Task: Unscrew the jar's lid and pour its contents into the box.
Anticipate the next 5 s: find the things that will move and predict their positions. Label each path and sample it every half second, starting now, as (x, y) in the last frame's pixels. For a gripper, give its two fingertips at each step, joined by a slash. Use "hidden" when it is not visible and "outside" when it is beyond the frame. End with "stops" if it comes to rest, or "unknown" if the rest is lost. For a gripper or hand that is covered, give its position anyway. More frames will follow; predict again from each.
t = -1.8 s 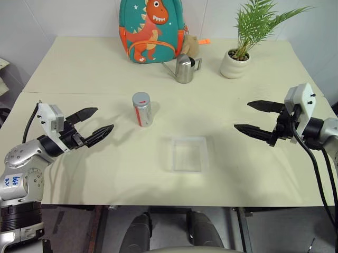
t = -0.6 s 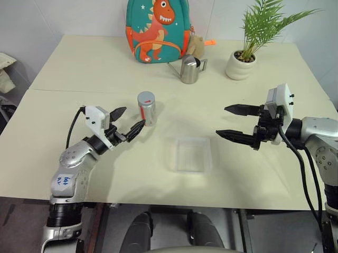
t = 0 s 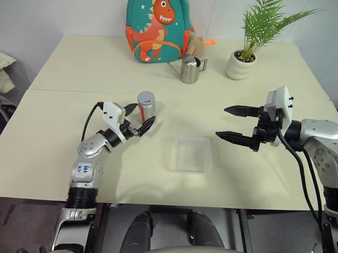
silver jar with red stripe: (148, 110) (152, 109) (156, 109) (161, 110) (166, 113) (169, 114) (171, 116) (171, 119) (168, 124) (165, 129) (166, 131)
gray lid with red arrow: (146, 99) (150, 97) (154, 96) (159, 96) (166, 101) (169, 101) (171, 102) (171, 105) (168, 110) (165, 115) (166, 118)
left gripper: (138, 104)/(155, 116) (144, 103)/(158, 115) (151, 101)/(161, 113) (158, 102)/(165, 113) (164, 105)/(169, 118) (167, 106)/(171, 120) (168, 107)/(173, 121) (169, 110)/(174, 124) (166, 113)/(170, 130) (164, 117)/(167, 135) (164, 118)/(166, 137)
right gripper: (224, 110)/(215, 133) (220, 101)/(209, 125) (216, 92)/(202, 117) (207, 83)/(190, 107) (190, 79)/(169, 102) (179, 82)/(159, 105) (173, 85)/(156, 107) (168, 90)/(157, 111) (163, 91)/(153, 117) (158, 91)/(149, 123) (153, 93)/(143, 125)

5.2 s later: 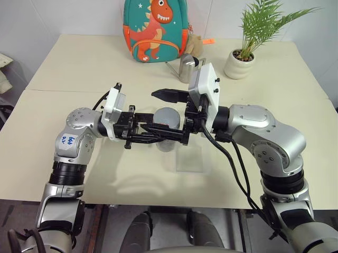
silver jar with red stripe: (166, 131) (163, 129) (160, 128) (165, 126) (165, 127) (165, 129) (165, 126) (164, 126) (164, 125) (168, 124) (168, 124)
gray lid with red arrow: (166, 118) (163, 115) (160, 115) (165, 112) (165, 113) (165, 114) (165, 112) (164, 113) (164, 111) (168, 110) (168, 109)
left gripper: (164, 118)/(167, 138) (161, 117)/(164, 135) (158, 117)/(162, 134) (164, 115)/(167, 132) (163, 116)/(167, 134) (163, 116)/(166, 135) (163, 115)/(166, 132) (162, 115)/(166, 132) (162, 114)/(166, 131) (166, 112)/(169, 130) (166, 112)/(169, 129)
right gripper: (151, 94)/(140, 125) (166, 95)/(155, 126) (191, 87)/(177, 117) (165, 82)/(151, 112) (161, 86)/(147, 116) (160, 92)/(145, 121) (175, 97)/(162, 125) (196, 93)/(182, 119) (192, 82)/(178, 110) (162, 87)/(148, 115) (168, 90)/(154, 118)

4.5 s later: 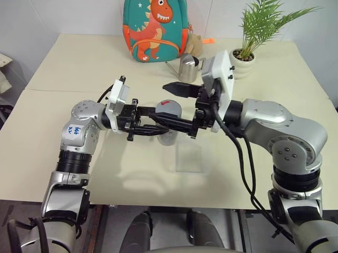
right gripper: (162, 87)/(148, 115) (168, 90)/(154, 118) (173, 92)/(160, 120) (181, 93)/(167, 121) (184, 96)/(171, 124) (173, 93)/(160, 122) (171, 95)/(160, 122) (170, 97)/(161, 121) (169, 99)/(162, 120) (168, 97)/(161, 118) (167, 95)/(161, 117)

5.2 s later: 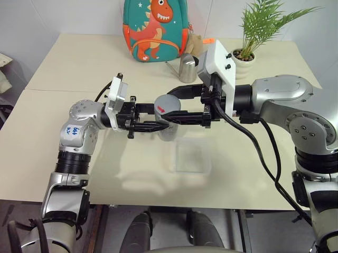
silver jar with red stripe: (167, 119) (167, 118) (167, 120) (168, 124) (163, 111) (157, 94) (159, 85) (180, 89) (198, 101) (211, 116) (223, 108)
gray lid with red arrow: (167, 105) (166, 104) (176, 83) (194, 48) (219, 55) (238, 110) (249, 143) stops
clear plastic box: (192, 155) (192, 155) (193, 155) (195, 156) (197, 156) (195, 156) (195, 155) (196, 155) (198, 155) stops
left gripper: (165, 109)/(170, 125) (164, 107)/(169, 124) (165, 110)/(169, 127) (166, 115)/(169, 131) (160, 102)/(164, 118) (155, 86)/(160, 102) (157, 79)/(163, 91) (179, 93)/(185, 88) (198, 108)/(203, 98) (211, 117)/(216, 123) (217, 111)/(222, 120)
right gripper: (166, 94)/(161, 116) (165, 93)/(159, 115) (176, 72)/(168, 94) (196, 38)/(183, 60) (222, 47)/(208, 64) (240, 104)/(228, 114) (251, 138)/(240, 145) (252, 135)/(239, 150) (254, 135)/(242, 156) (257, 137)/(246, 160) (255, 130)/(242, 151)

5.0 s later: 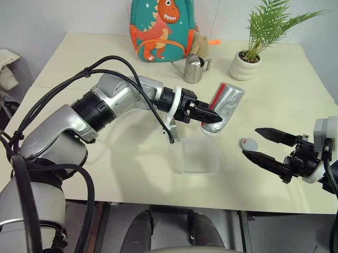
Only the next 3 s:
silver jar with red stripe: (223, 108) (224, 114) (221, 114) (211, 89) (195, 81) (175, 95) (156, 109)
left gripper: (217, 111)/(222, 120) (217, 116)/(220, 128) (213, 115)/(217, 129) (209, 98)/(214, 96) (194, 93)/(202, 85) (172, 100)/(185, 100) (151, 107)/(167, 116)
right gripper: (255, 130)/(242, 151) (250, 126)/(237, 147) (249, 121)/(236, 142) (249, 118)/(236, 139) (247, 118)/(236, 139) (245, 120)/(235, 141) (243, 122)/(234, 144)

